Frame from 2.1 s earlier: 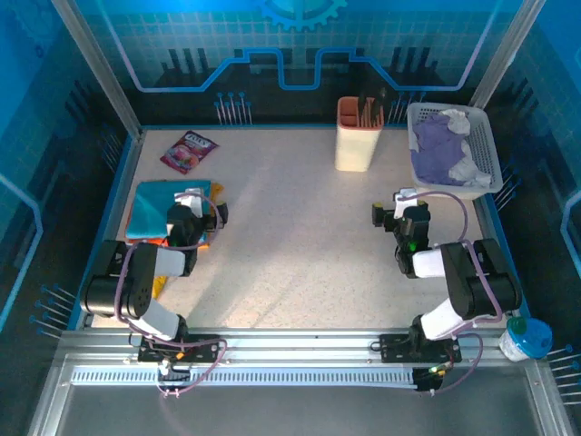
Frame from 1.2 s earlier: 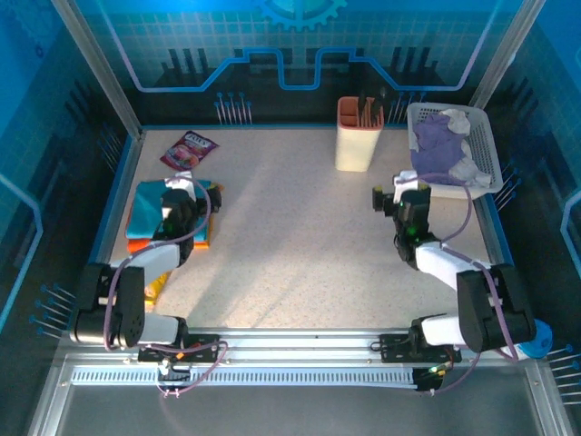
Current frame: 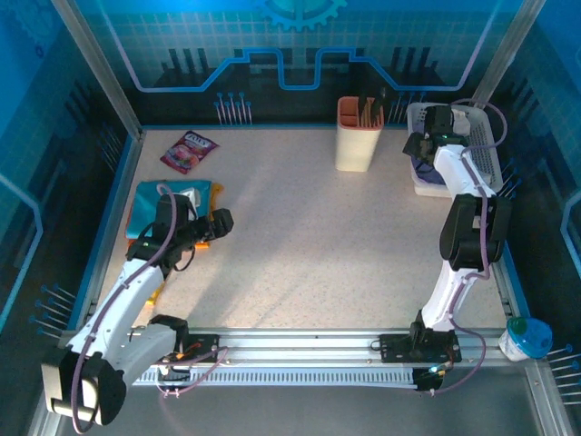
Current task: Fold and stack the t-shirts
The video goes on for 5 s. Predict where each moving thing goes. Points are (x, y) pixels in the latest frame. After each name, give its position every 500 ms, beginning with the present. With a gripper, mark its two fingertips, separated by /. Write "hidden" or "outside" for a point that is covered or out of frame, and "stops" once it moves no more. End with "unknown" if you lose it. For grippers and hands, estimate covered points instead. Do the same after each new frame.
purple t-shirt: (438, 150) (436, 150) (434, 150) (435, 148) (438, 148) (438, 148) (439, 148) (439, 148) (438, 150) (436, 151) (415, 163)
robot's left gripper: (198, 226)/(227, 217) (199, 226)/(228, 218) (202, 227)/(230, 219) (206, 229)/(234, 221) (208, 234)/(236, 226) (209, 234)/(237, 226) (210, 233)/(237, 225) (210, 233)/(237, 225) (211, 233)/(239, 225) (214, 233)/(241, 225) (220, 232)/(246, 224)
robot's right gripper: (412, 149)/(430, 157) (414, 157)/(420, 160) (432, 147)/(432, 147) (419, 135)/(442, 143) (398, 154)/(424, 158) (403, 157)/(421, 158) (408, 158)/(418, 159) (418, 163)/(418, 163) (431, 155)/(431, 155) (429, 151)/(429, 151) (405, 134)/(405, 134)

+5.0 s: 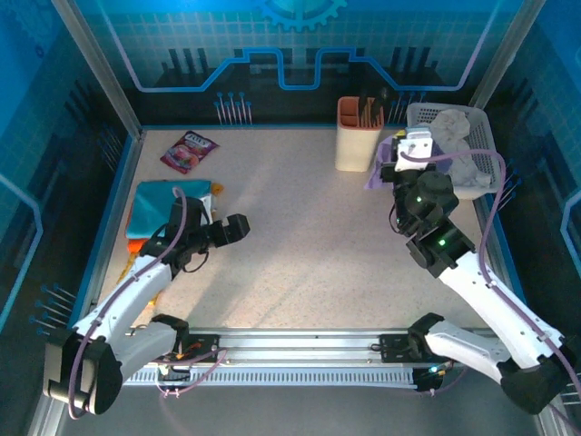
purple t-shirt: (415, 163) (383, 202) (376, 205) (373, 209) (367, 210) (359, 210) (347, 211) (326, 213) (326, 213) (323, 213) (313, 215)
robot's left gripper: (220, 232)/(246, 224) (222, 237)/(248, 227) (237, 262)/(259, 253) (295, 261)/(316, 254) (319, 259)/(337, 252) (324, 243)/(325, 243) (263, 216)/(264, 216) (248, 225)/(267, 219) (315, 259)/(336, 261) (313, 252)/(314, 253) (259, 233)/(260, 233)
robot's right gripper: (404, 133)/(404, 133) (288, 175)/(289, 174) (299, 184)/(328, 173) (330, 194)/(362, 190) (347, 201)/(382, 201) (360, 206)/(394, 209) (364, 208)/(397, 213) (357, 213)/(390, 218) (368, 211)/(401, 218) (394, 206)/(425, 219) (402, 208)/(425, 224)

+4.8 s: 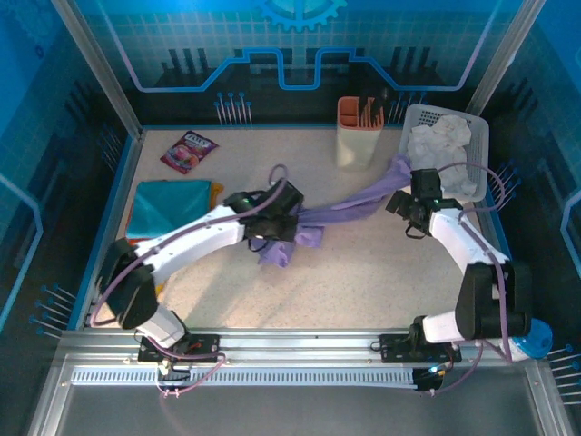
purple t-shirt: (317, 213) (308, 218) (305, 221) (303, 223) (300, 223) (320, 230) (310, 247) (306, 254) (306, 255) (305, 255) (299, 262)
robot's left gripper: (285, 231)/(285, 232) (246, 234)/(247, 234) (246, 248)/(247, 248) (252, 249)/(253, 249) (245, 241)/(245, 241) (231, 236)/(232, 236) (232, 280)/(233, 280) (227, 239)/(246, 233) (241, 207)/(257, 202) (250, 195)/(264, 190) (256, 199)/(269, 195)
robot's right gripper: (397, 206)/(423, 222) (414, 194)/(434, 212) (406, 192)/(427, 209) (386, 208)/(399, 216) (395, 197)/(395, 197) (419, 213)/(419, 213) (394, 223)/(419, 235) (375, 208)/(402, 215) (369, 204)/(387, 207) (381, 194)/(381, 194) (396, 239)/(396, 239)

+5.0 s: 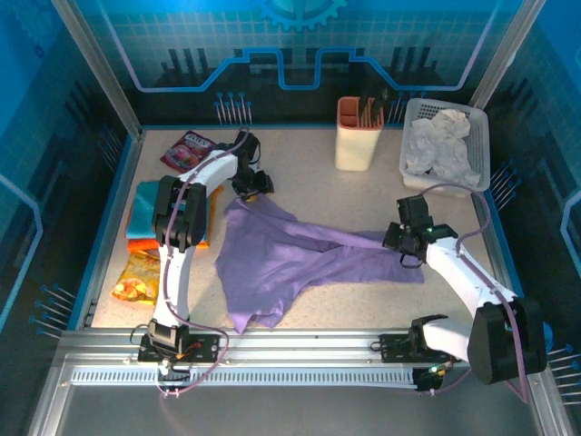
purple t-shirt: (299, 262) (299, 263) (300, 267) (302, 272) (300, 272) (300, 272) (300, 271) (300, 266) (307, 238) (303, 226) (301, 224)
robot's left gripper: (256, 199)/(269, 195) (262, 199)/(263, 199) (248, 229)/(249, 229) (227, 273)/(242, 267) (246, 229)/(263, 227) (263, 238)/(277, 237) (270, 237)/(271, 237) (261, 211)/(262, 211) (256, 154)/(257, 154) (245, 125)/(265, 131) (237, 176)/(262, 182)
robot's right gripper: (396, 240)/(396, 240) (394, 243)/(394, 243) (395, 239)/(396, 239) (397, 248)/(398, 248) (398, 248)/(399, 248) (398, 249)/(398, 249) (398, 244)/(398, 244) (398, 227)/(398, 227) (399, 186)/(400, 186) (381, 170)/(393, 174) (375, 183)/(405, 193)

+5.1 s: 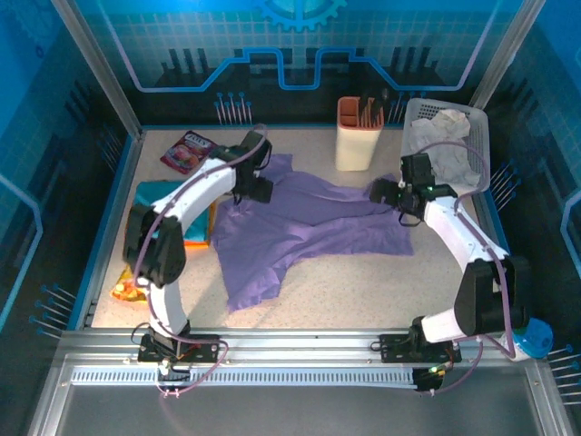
purple t-shirt: (301, 224) (301, 224) (302, 225) (305, 226) (311, 229) (317, 232) (315, 240) stops
robot's left gripper: (237, 191)/(262, 196) (225, 252)/(248, 251) (228, 258)/(250, 257) (230, 255)/(251, 254) (233, 259)/(252, 259) (232, 272)/(251, 273) (226, 289)/(243, 291) (233, 235)/(255, 233) (244, 183)/(262, 178) (246, 183)/(262, 176) (240, 165)/(254, 158)
robot's right gripper: (378, 194)/(407, 203) (398, 242)/(414, 252) (401, 248)/(403, 249) (409, 252)/(409, 252) (421, 262)/(421, 262) (422, 270)/(431, 280) (414, 249)/(433, 267) (384, 232)/(406, 245) (362, 247)/(388, 257) (362, 258)/(388, 269) (363, 258)/(389, 268)

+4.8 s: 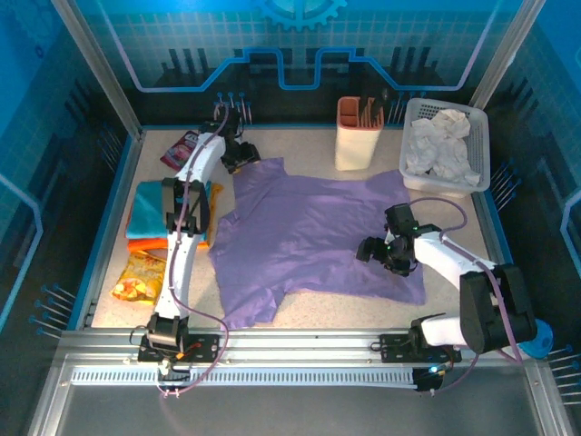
robot's left gripper: (240, 170)/(255, 163) (238, 168)/(254, 161) (247, 185)/(264, 179) (248, 175)/(264, 169) (242, 173)/(260, 167) (237, 186)/(259, 180) (220, 274)/(241, 267) (210, 327)/(230, 318) (223, 323)/(239, 315) (223, 324)/(236, 318) (227, 321)/(229, 320)
robot's right gripper: (362, 258)/(389, 268) (363, 258)/(389, 268) (363, 258)/(389, 268) (363, 258)/(389, 269) (365, 254)/(395, 265) (378, 240)/(408, 254) (387, 249)/(416, 265) (389, 259)/(416, 276) (394, 276)/(418, 297) (392, 285)/(409, 302) (397, 288)/(398, 289)

